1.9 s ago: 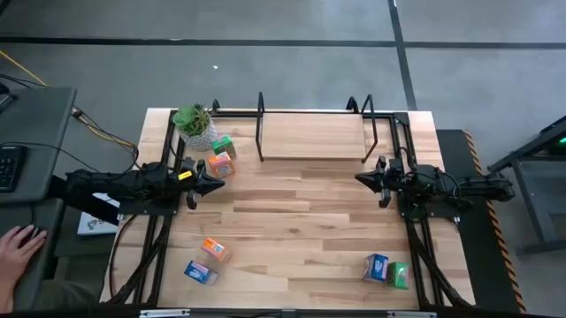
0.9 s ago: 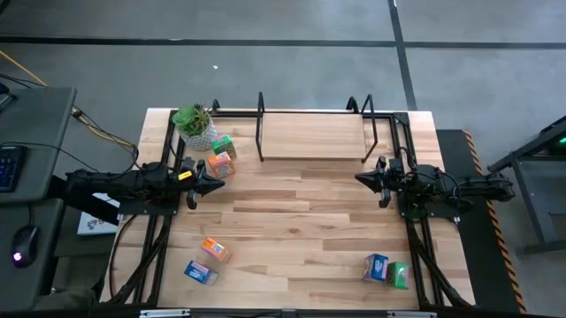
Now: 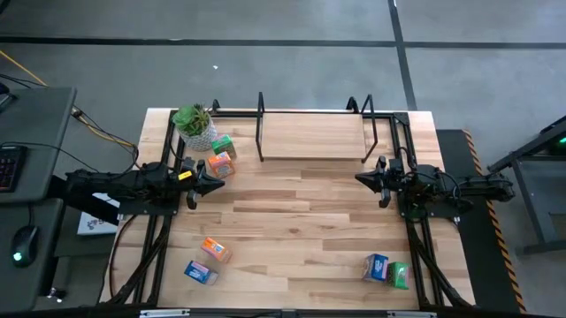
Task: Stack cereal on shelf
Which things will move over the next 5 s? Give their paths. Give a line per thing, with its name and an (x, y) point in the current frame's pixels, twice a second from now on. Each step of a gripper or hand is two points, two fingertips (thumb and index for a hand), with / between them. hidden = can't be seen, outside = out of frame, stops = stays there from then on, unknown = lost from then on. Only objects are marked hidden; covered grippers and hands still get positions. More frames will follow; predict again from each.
robot's left gripper: (225, 184)/(225, 184) (225, 184)/(225, 184) (225, 184)/(225, 184) (225, 184)/(225, 184) (225, 183)/(225, 183) (216, 157)/(216, 158) (212, 137)/(220, 149) (216, 144)/(226, 157) (215, 148)/(225, 160) (215, 153)/(224, 165) (215, 157)/(224, 169)

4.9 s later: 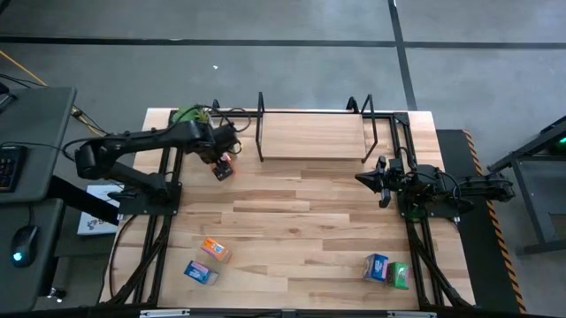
small orange cereal box: (222, 165) (222, 165) (223, 164) (259, 137) (294, 111) (283, 117) (279, 120) (278, 122) stops
robot's left gripper: (215, 155)/(224, 168) (216, 160)/(223, 170) (218, 163)/(222, 168) (250, 130)/(254, 135) (286, 109)/(291, 114) (280, 113)/(284, 118) (274, 113)/(279, 118) (272, 111)/(281, 120) (276, 102)/(284, 111) (264, 90)/(268, 95) (272, 104)/(272, 104)

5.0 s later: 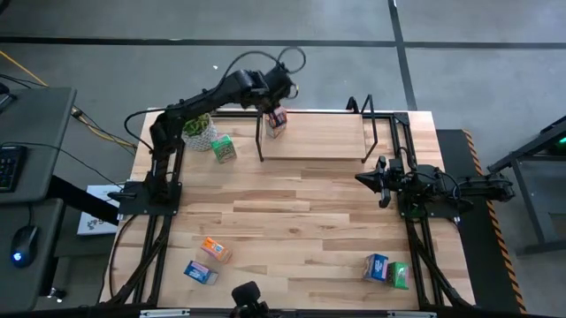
human hand on the right: outside outside outside (248, 306)/(240, 296) (247, 313)/(239, 303) (246, 316)/(238, 309) (244, 316)/(236, 311) outside outside outside outside
robot's left gripper: (272, 104)/(272, 104) (267, 110)/(267, 110) (264, 107)/(264, 107) (266, 108)/(266, 108) (265, 113)/(265, 113) (264, 117)/(264, 117) (263, 113)/(263, 113) (277, 101)/(277, 101) (247, 132)/(247, 132) (228, 132)/(230, 137) (236, 192)/(236, 207)

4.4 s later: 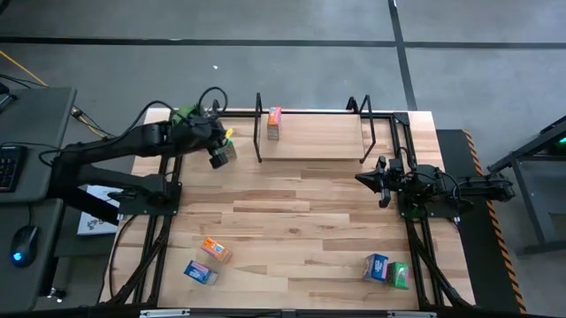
human hand on the right: outside outside outside outside outside outside outside outside (259, 311)/(249, 297) (262, 305)/(256, 289) (262, 298)/(258, 282)
robot's left gripper: (227, 130)/(228, 133) (236, 183)/(236, 196) (253, 156)/(257, 168) (273, 110)/(276, 114) (268, 101)/(278, 110) (269, 101)/(282, 110) (268, 106)/(282, 114) (269, 108)/(281, 115) (278, 101)/(284, 108) (285, 106)/(285, 115) (286, 108)/(286, 117)

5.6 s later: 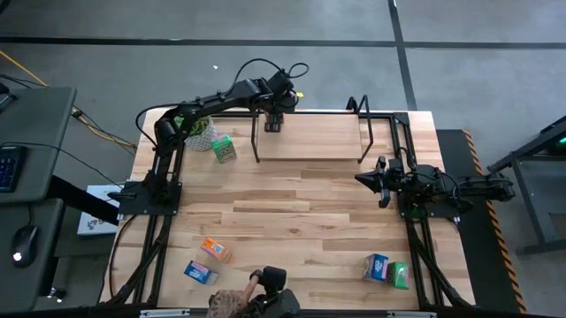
human hand on the right: (261, 294)/(256, 277) (260, 293)/(255, 276) (259, 288)/(255, 271) (258, 287)/(253, 270) (256, 294)/(249, 279) (253, 306)/(244, 292) (255, 304)/(247, 291) (256, 303)/(248, 290) (256, 302)/(248, 288) (256, 300)/(249, 285) (252, 301)/(244, 286)
robot's left gripper: (282, 104)/(281, 116) (283, 102)/(281, 116) (282, 97)/(279, 111) (279, 98)/(276, 110) (275, 99)/(273, 107) (277, 100)/(277, 108) (275, 109)/(275, 117) (275, 111)/(275, 119) (275, 113)/(275, 123) (277, 109)/(278, 123) (275, 103)/(276, 117)

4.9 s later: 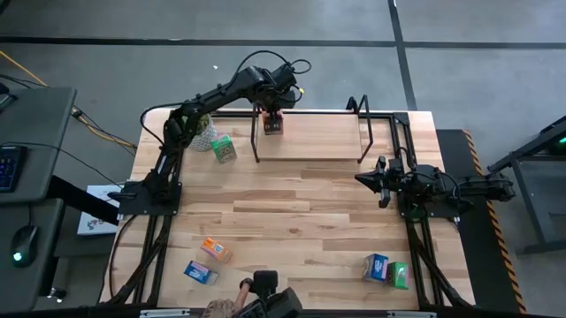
human hand on the right: (255, 299)/(247, 284) (242, 308)/(232, 295) outside outside outside outside outside outside outside outside outside
robot's left gripper: (276, 105)/(277, 119) (271, 89)/(274, 105) (276, 108)/(279, 122) (249, 143)/(248, 160) (242, 174)/(237, 190) (234, 221)/(225, 238) (227, 239)/(217, 256) (231, 237)/(221, 255) (231, 229)/(218, 252) (229, 229)/(219, 253) (226, 240)/(214, 263)

